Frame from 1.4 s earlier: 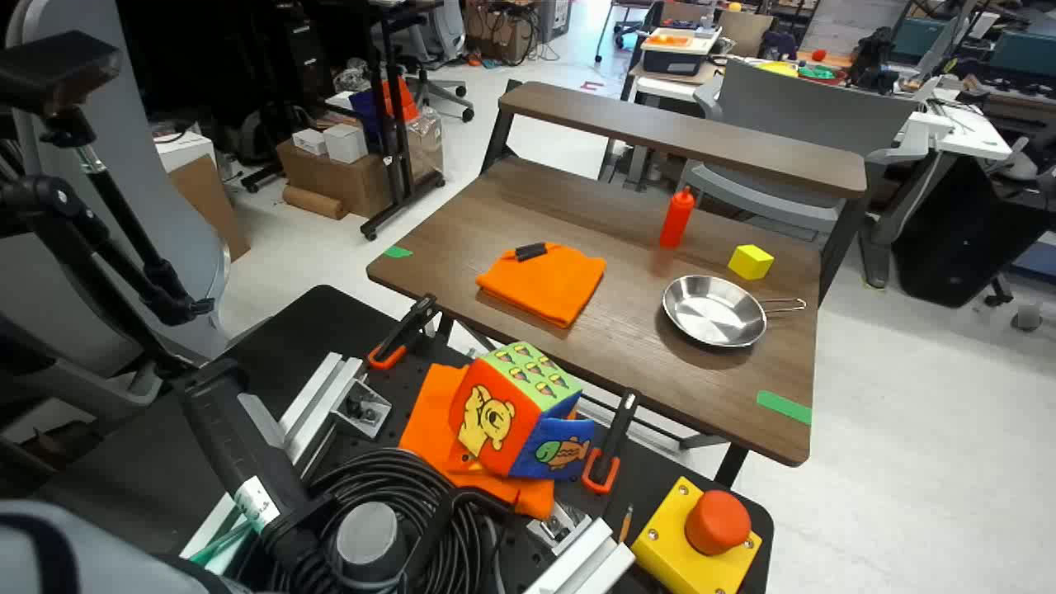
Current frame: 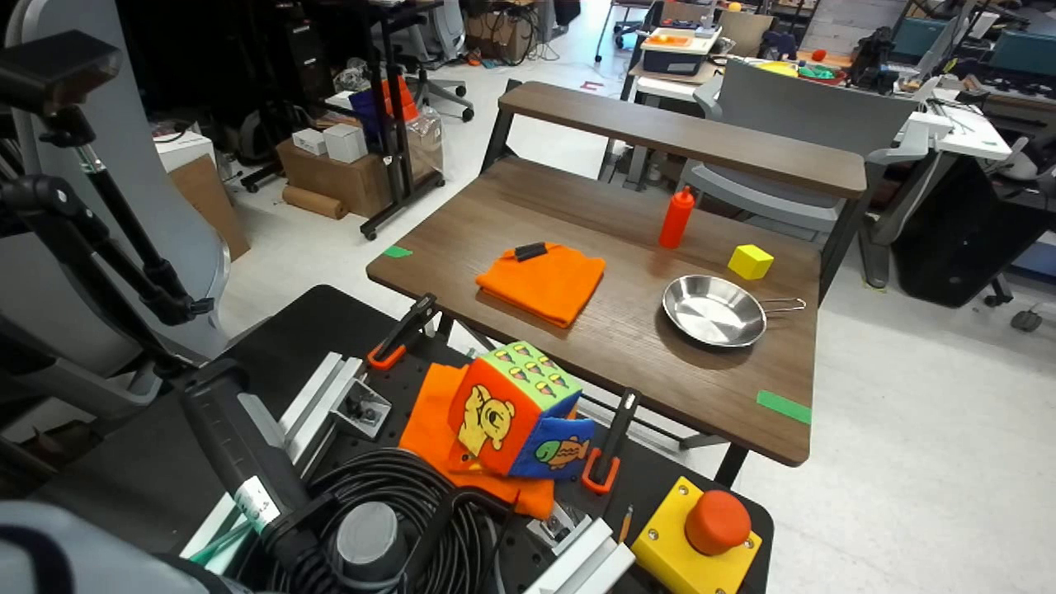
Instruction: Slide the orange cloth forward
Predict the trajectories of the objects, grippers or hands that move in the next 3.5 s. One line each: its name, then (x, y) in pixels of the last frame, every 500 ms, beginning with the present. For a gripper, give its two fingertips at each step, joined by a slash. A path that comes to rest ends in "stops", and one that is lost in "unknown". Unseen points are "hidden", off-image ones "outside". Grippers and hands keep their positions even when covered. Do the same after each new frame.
orange folded cloth: (541, 282) (541, 282) (541, 282) (542, 282) (552, 270) (575, 238) (585, 219) (584, 216)
gripper: (570, 18)/(486, 14) (593, 150)/(519, 134) (576, 234)/(514, 218) (565, 282)/(510, 267) (573, 290)/(520, 281) (602, 247)/(552, 246) (610, 226)/(562, 229) (612, 186)/(562, 190)

